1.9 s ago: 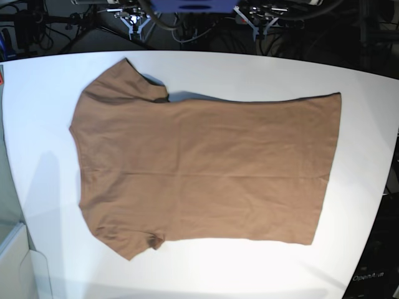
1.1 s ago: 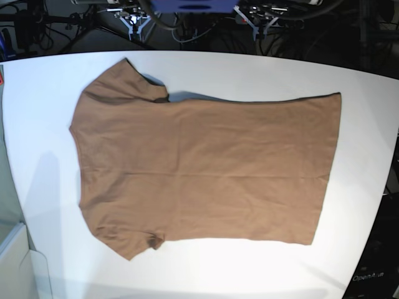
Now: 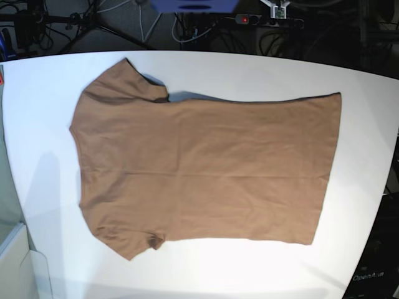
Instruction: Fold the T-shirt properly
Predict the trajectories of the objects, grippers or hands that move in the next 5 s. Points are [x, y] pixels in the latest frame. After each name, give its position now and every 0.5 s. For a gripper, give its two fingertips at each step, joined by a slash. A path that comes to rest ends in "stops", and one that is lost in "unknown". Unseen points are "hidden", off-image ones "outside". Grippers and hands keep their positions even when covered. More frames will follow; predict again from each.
robot's left gripper: [265, 19]/[264, 19] outside outside [293, 16]/[292, 16] [320, 64]/[320, 64] [343, 85]/[343, 85] [351, 89]/[350, 89] stops
robot's right gripper: [129, 0]/[128, 0] outside outside [101, 7]/[100, 7] [92, 64]/[92, 64] [93, 103]/[81, 102] [77, 116]/[68, 113] [81, 119]/[70, 110] [85, 108]/[75, 98] [97, 106]/[87, 96] [92, 102]/[91, 102]

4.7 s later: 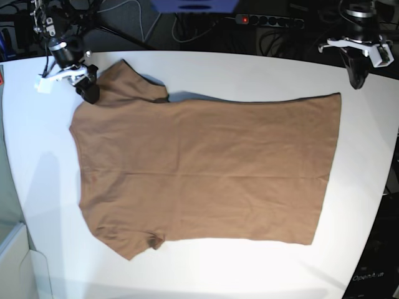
brown T-shirt: [196, 166] [196, 167] [196, 167] [196, 167] [196, 167] [196, 168] [197, 169] [197, 170] [197, 173] [197, 185] [200, 191]
robot's left gripper: [352, 89]/[351, 89] [346, 94]/[345, 94] [354, 106]/[334, 104] [362, 87]/[347, 92] [346, 100]/[330, 103] [339, 101]/[337, 101] [334, 104]/[333, 104] [337, 105]/[335, 105] [343, 124]/[342, 124] [348, 155]/[346, 155] [340, 178]/[339, 178]
robot's right gripper: [95, 105]/[90, 100] [92, 101]/[91, 100] [91, 104]/[91, 103] [90, 104]/[89, 104] [90, 104]/[89, 104] [90, 104]/[89, 104] [89, 104]/[89, 103] [92, 115]/[91, 114] [87, 134]/[86, 134] [87, 161]/[87, 161] [91, 185]/[90, 185]

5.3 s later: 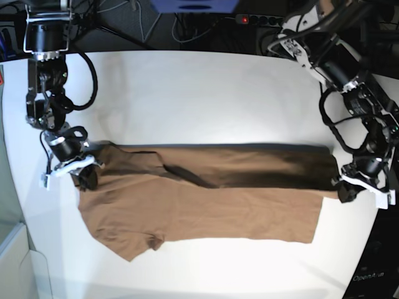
robot's left gripper: [344, 199]/[343, 200] [342, 199]/[341, 199] [347, 214]/[346, 215] [336, 204]/[335, 204] [343, 199]/[341, 199] [353, 196]/[339, 201] [353, 185]/[335, 192] [356, 209]/[337, 215] [321, 193]/[302, 195] [311, 183]/[310, 183] [314, 167]/[313, 168]
robot's right gripper: [95, 191]/[94, 190] [100, 207]/[99, 207] [107, 209]/[107, 209] [107, 215]/[106, 214] [106, 204]/[105, 204] [112, 207]/[100, 201] [107, 204]/[95, 199] [114, 224]/[100, 222] [117, 195]/[106, 192] [114, 184]/[114, 184] [110, 174]/[110, 173]

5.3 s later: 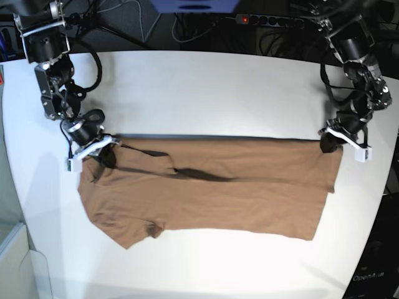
brown T-shirt: [204, 186] [204, 182] [203, 180] [203, 180] [202, 173] [199, 161] [196, 150] [194, 141] [192, 135] stops
robot's left gripper: [325, 147]/[324, 147] [325, 117]/[324, 117] [351, 167]/[349, 167] [330, 159]/[329, 159] [329, 142]/[328, 142] [328, 115]/[327, 115] [328, 110]/[327, 110] [330, 102]/[329, 102] [333, 89]/[332, 89] stops
robot's right gripper: [112, 163]/[111, 163] [112, 150]/[112, 150] [111, 150]/[111, 150] [111, 151]/[111, 151] [111, 146]/[110, 146] [109, 139]/[108, 139] [98, 117]/[98, 117] [90, 103]/[90, 103] [89, 97]/[89, 97] [91, 108]/[91, 108] [92, 110]/[92, 110]

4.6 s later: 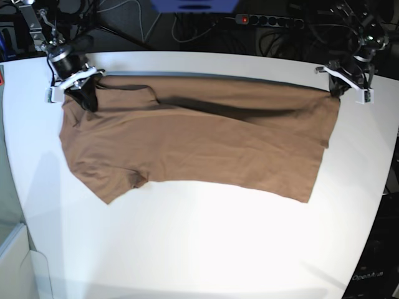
robot's right gripper: [92, 110]/[92, 110] [93, 109]/[92, 109] [93, 110]/[91, 111] [92, 124]/[91, 124] [102, 147]/[101, 147] [107, 154]/[96, 154] [102, 163]/[85, 164] [108, 132]/[90, 132] [105, 128]/[87, 128] [97, 134]/[95, 134] [96, 146]/[95, 146]

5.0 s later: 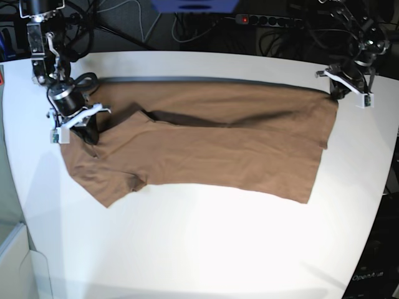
robot's left gripper: [334, 92]/[333, 92] [335, 94]/[334, 94] [340, 92]/[331, 92] [349, 100]/[334, 100] [364, 160]/[349, 161] [336, 195]/[307, 193] [330, 194]/[303, 193] [336, 186]/[308, 185] [340, 178]/[312, 177] [341, 189]/[313, 188] [329, 198]/[304, 199]
robot's right gripper: [96, 146]/[95, 146] [100, 130]/[100, 129] [98, 131]/[91, 131] [79, 139]/[70, 138] [85, 197]/[76, 198] [103, 195]/[81, 202] [114, 202]/[94, 209] [112, 207]/[91, 212] [113, 202]/[106, 203] [111, 201]/[110, 202] [109, 200]/[108, 200]

